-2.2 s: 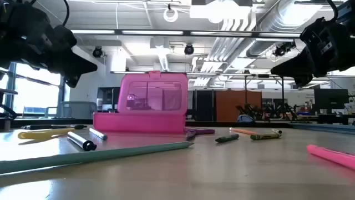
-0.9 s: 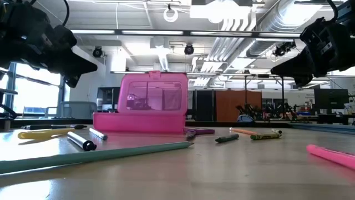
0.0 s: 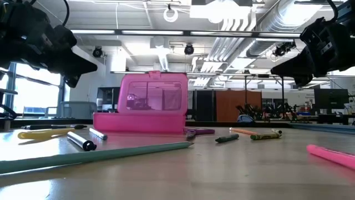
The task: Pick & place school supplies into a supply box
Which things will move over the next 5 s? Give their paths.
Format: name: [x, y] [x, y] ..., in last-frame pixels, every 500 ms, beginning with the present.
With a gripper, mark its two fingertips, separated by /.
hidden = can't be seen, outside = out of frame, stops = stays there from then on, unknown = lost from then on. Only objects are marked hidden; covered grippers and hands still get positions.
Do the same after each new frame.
robot's left gripper: [97, 70]/[96, 68] [97, 70]/[96, 68] [97, 70]/[96, 68] [97, 70]/[96, 68] [97, 70]/[96, 68] [97, 70]/[96, 68] [102, 67]/[102, 66] [103, 69]/[103, 68] [103, 69]/[103, 68] [102, 57]/[103, 57] [99, 52]/[100, 51]
robot's right gripper: [272, 71]/[272, 71] [272, 71]/[272, 71] [272, 71]/[272, 71] [272, 71]/[272, 71] [272, 71]/[272, 71] [272, 71]/[272, 71] [272, 71]/[272, 71] [269, 73]/[269, 73] [266, 49]/[266, 49] [268, 31]/[268, 31] [260, 70]/[264, 72]

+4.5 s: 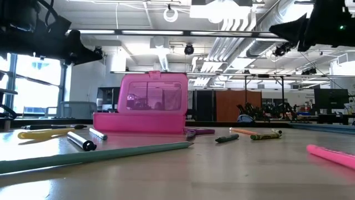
cream crayon: [277, 132] [277, 132] [277, 132] [277, 132] [277, 132] [279, 131] [250, 118] [194, 96] hidden hidden hidden
robot's left gripper: [102, 57]/[103, 57] [99, 52]/[100, 51] [96, 38]/[97, 37] [105, 32]/[107, 32] [108, 36]/[110, 36] [108, 36]/[110, 36] [108, 37]/[110, 36] [108, 37]/[110, 36] [109, 37]/[110, 36] [109, 37]/[110, 36] [106, 46]/[107, 46]
robot's right gripper: [268, 31]/[268, 31] [260, 70]/[264, 72] [256, 104]/[262, 105] [264, 115]/[271, 116] [273, 128]/[281, 128] [273, 132]/[278, 132] [244, 125]/[245, 125] [180, 72]/[180, 72] [147, 104]/[147, 104] [148, 112]/[148, 112] [147, 112]/[150, 112]

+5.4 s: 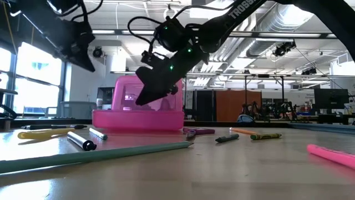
black pen: [54, 127] [54, 127] [54, 127] [54, 127] [54, 127] [54, 127] [54, 127] [54, 127] [48, 127] [43, 128] [42, 128]
robot's left gripper: [93, 71]/[94, 71] [88, 86]/[88, 86] [88, 89]/[88, 89] [84, 100]/[85, 100] [79, 108]/[80, 108] [77, 108]/[78, 108] [77, 109]/[79, 110] [70, 116]/[75, 117] [55, 127]/[59, 127] [43, 128]/[48, 127] [39, 128]/[44, 127]
robot's right gripper: [137, 103]/[139, 103] [131, 98]/[134, 98] [130, 98]/[133, 98] [118, 88]/[122, 89] [111, 81]/[114, 83] [108, 80]/[111, 82] [104, 78]/[108, 81] [107, 83]/[111, 85] [113, 86]/[117, 88] [113, 87]/[117, 88] [116, 91]/[119, 92]

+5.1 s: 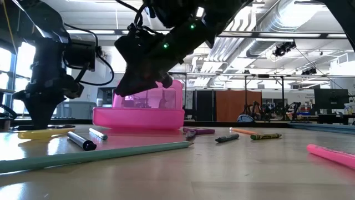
black pen: [42, 128] [38, 127] [47, 124] [89, 117] hidden hidden hidden hidden hidden hidden hidden
robot's left gripper: [38, 128]/[43, 127] [26, 127]/[31, 127] [33, 126]/[34, 126] [80, 103]/[81, 102] [125, 90]/[125, 90] [134, 81]/[135, 80] [143, 76]/[144, 74] [143, 79]/[145, 77] stops
robot's right gripper: [116, 92]/[120, 93] [116, 92]/[120, 93] [116, 92]/[120, 93] [110, 91]/[114, 93] [125, 108]/[129, 109] [159, 111]/[162, 110] [216, 91]/[220, 89] [234, 118]/[238, 116] [234, 121]/[238, 119] [232, 121]/[237, 119] [233, 131]/[238, 130]

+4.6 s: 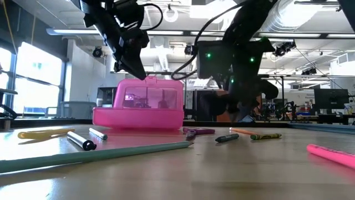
orange pencil: [243, 131] [243, 131] [242, 132] [242, 132] [227, 96] [219, 74] hidden hidden hidden hidden hidden
robot's left gripper: [144, 79]/[145, 77] [144, 79]/[145, 77] [144, 79]/[145, 77] [144, 79]/[145, 76] [143, 79]/[145, 77] [121, 70]/[123, 67] [111, 33]/[114, 31] [104, 26]/[107, 25] [109, 35]/[112, 34] [111, 39]/[114, 38] [113, 38]/[116, 37]
robot's right gripper: [233, 122]/[237, 121] [232, 135]/[237, 133] [233, 144]/[238, 143] [235, 144]/[238, 144] [216, 107]/[216, 107] [173, 72]/[173, 72] [129, 96]/[130, 96] [127, 117]/[128, 117] [128, 89]/[132, 89] [189, 102]/[193, 100] [208, 132]/[212, 130]

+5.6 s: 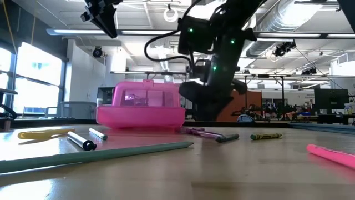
purple scissors: [200, 132] [200, 132] [200, 132] [212, 133] [204, 119] [176, 97] [154, 78] [159, 80] [164, 88] [161, 94] [159, 96]
dark teal crayon: [227, 138] [227, 138] [227, 138] [240, 139] [255, 140] [268, 141] [277, 142] stops
green crayon with olive wrapper: [266, 137] [266, 137] [266, 137] [266, 137] [270, 137] [277, 137] [281, 137] stops
robot's left gripper: [114, 38]/[116, 37] [114, 38]/[117, 37] [114, 38]/[117, 37] [114, 38]/[117, 37] [115, 37]/[118, 36] [117, 36]/[120, 35] [120, 35]/[122, 34] [120, 35]/[122, 34] [120, 35]/[122, 34] [123, 34]/[125, 32] [123, 33]/[125, 32]
robot's right gripper: [205, 122]/[210, 120] [200, 121]/[205, 120] [200, 128]/[205, 127] [214, 135]/[216, 135] [231, 125]/[231, 125] [176, 76]/[176, 76] [164, 68]/[164, 68] [165, 60]/[165, 60] [168, 81]/[168, 81] [163, 80]/[163, 80] [157, 98]/[158, 98]

